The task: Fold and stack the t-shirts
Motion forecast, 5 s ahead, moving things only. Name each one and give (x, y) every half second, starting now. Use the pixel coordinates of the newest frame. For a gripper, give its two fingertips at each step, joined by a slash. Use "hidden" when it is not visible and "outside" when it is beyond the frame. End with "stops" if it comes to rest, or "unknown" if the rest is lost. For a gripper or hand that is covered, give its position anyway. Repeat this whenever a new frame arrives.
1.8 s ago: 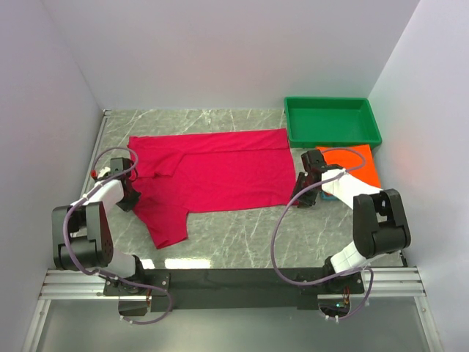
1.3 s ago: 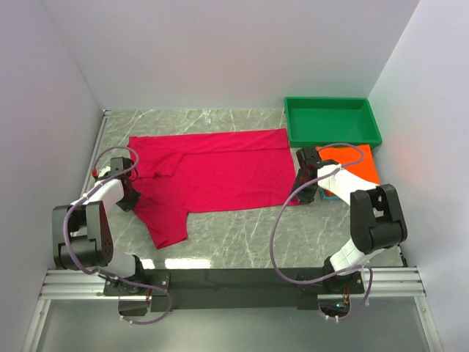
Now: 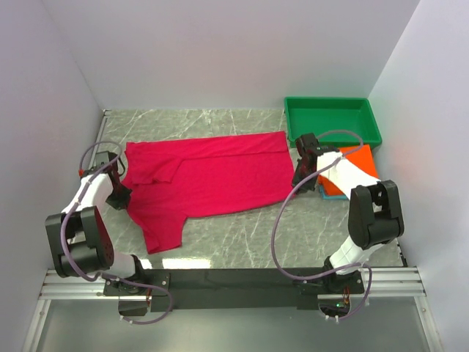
red t-shirt: (201, 181) (201, 176) (201, 171) (201, 168) stops
robot's left gripper: (125, 207)/(126, 207) (127, 193)/(127, 193) (128, 184)/(128, 184) (128, 180)/(128, 180) (128, 177)/(128, 176) (129, 176)/(129, 176) (126, 175)/(131, 168) (121, 188)/(137, 168) (145, 218)/(160, 204) (150, 217)/(160, 210) (152, 214)/(155, 212)
robot's right gripper: (296, 193)/(296, 193) (293, 180)/(293, 180) (294, 174)/(294, 174) (292, 167)/(293, 167) (292, 169)/(292, 169) (291, 166)/(291, 166) (288, 164)/(291, 165) (277, 160)/(288, 164) (220, 194)/(230, 196) (191, 209)/(200, 211) (178, 207)/(187, 210)

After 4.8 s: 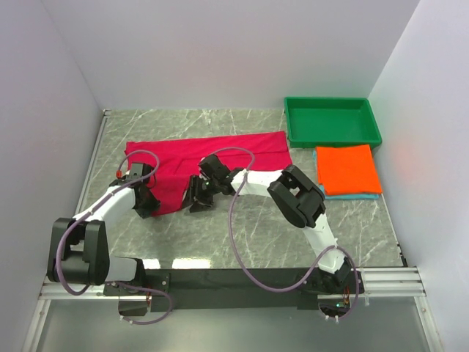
robot's left gripper: (151, 214)/(156, 211) (154, 209)/(154, 209) (154, 177)/(154, 177) (157, 154)/(157, 154) (159, 141)/(159, 141) (160, 144)/(160, 144) (155, 141)/(165, 130) (119, 172)/(131, 153) (126, 197)/(137, 179) (131, 192)/(135, 186) (130, 192)/(131, 189)
robot's right gripper: (181, 208)/(190, 212) (179, 208)/(179, 209) (178, 186)/(178, 186) (186, 156)/(186, 156) (184, 144)/(184, 144) (191, 144)/(196, 148) (226, 143)/(235, 145) (273, 166)/(283, 170) (288, 183)/(297, 190) (289, 181)/(292, 184) (289, 180)/(292, 183)

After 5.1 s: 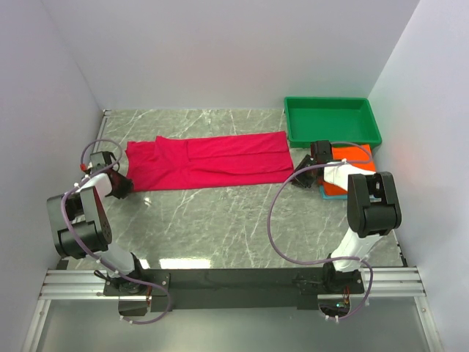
red t-shirt: (207, 163) (207, 163) (208, 163) (209, 167) (209, 183) (210, 188) stops
robot's left gripper: (130, 192)/(133, 188) (126, 189)/(134, 176) (131, 191)/(134, 186) (129, 193)/(129, 193) (121, 215)/(122, 214) (110, 211)/(120, 192) (137, 175)/(148, 166) (179, 159)/(186, 156) (183, 164)/(188, 163) (186, 165)/(187, 165) (189, 164)/(189, 164)
robot's right gripper: (289, 178)/(293, 183) (290, 178)/(294, 183) (292, 177)/(297, 181) (298, 183)/(298, 183) (305, 203)/(306, 203) (297, 186)/(307, 191) (237, 166)/(244, 167) (245, 176)/(253, 177) (252, 181)/(261, 183) stops

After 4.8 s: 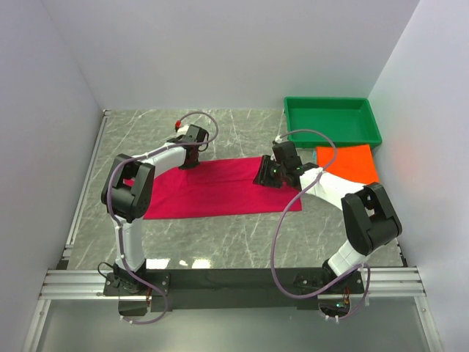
robot's left gripper: (187, 166)/(187, 166) (191, 164)/(191, 164) (193, 172)/(196, 172) (170, 155)/(181, 151) (168, 166)/(172, 165) (162, 162)/(174, 157) (161, 158)/(170, 154) (165, 159)/(169, 158) (163, 154)/(163, 154) (160, 160)/(160, 160) (158, 170)/(158, 170)
robot's right gripper: (253, 182)/(262, 183) (255, 182)/(263, 184) (255, 182)/(263, 183) (256, 182)/(264, 183) (255, 182)/(263, 184) (263, 183)/(271, 184) (263, 182)/(272, 183) (263, 182)/(272, 183) (264, 181)/(272, 183) (262, 184)/(270, 185) (246, 182)/(252, 183)

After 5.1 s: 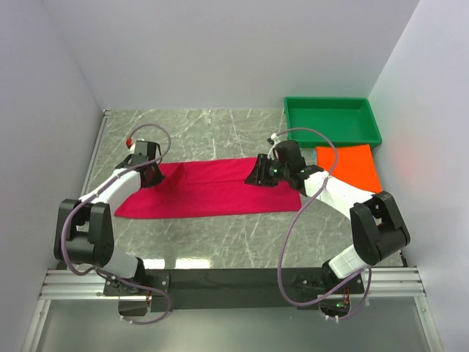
red t-shirt: (210, 188) (210, 188) (210, 188) (212, 185) (215, 179) (213, 181) (210, 179) stops
robot's left gripper: (157, 181)/(157, 181) (151, 196)/(157, 190) (150, 188)/(158, 182) (152, 194)/(162, 185) (156, 169)/(168, 161) (165, 139)/(181, 132) (175, 125)/(193, 118) (155, 112)/(174, 96) (186, 225)/(204, 214) (197, 241)/(213, 232) (199, 242)/(213, 235)
robot's right gripper: (245, 181)/(252, 182) (245, 182)/(252, 183) (249, 183)/(256, 184) (265, 188)/(273, 189) (262, 207)/(271, 206) (227, 239)/(234, 235) (196, 236)/(206, 229) (249, 195)/(264, 193) (261, 204)/(273, 203) (261, 207)/(273, 207) (262, 213)/(274, 212)

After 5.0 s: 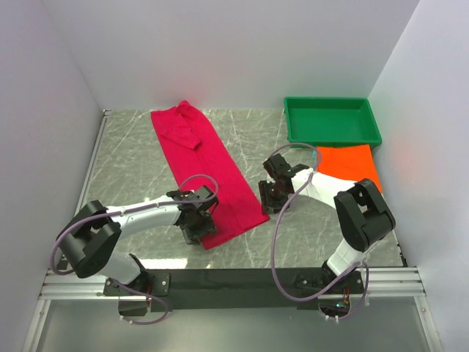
red t-shirt: (209, 177) (209, 177) (209, 180) (209, 192) (208, 199) (202, 186) (201, 180) (200, 177) stops
robot's left gripper: (199, 243)/(213, 236) (200, 244)/(215, 238) (207, 243)/(207, 243) (203, 266)/(203, 266) (200, 262)/(200, 262) (182, 229)/(182, 229) (174, 200)/(174, 200) (173, 191)/(173, 191) (174, 192)/(174, 192) (167, 193)/(180, 184) (178, 197)/(188, 190)
robot's right gripper: (262, 214)/(274, 212) (261, 217)/(269, 216) (262, 218)/(262, 218) (263, 242)/(263, 242) (257, 234)/(257, 234) (235, 197)/(235, 197) (233, 185)/(233, 185) (229, 172)/(229, 172) (228, 173)/(228, 173) stops

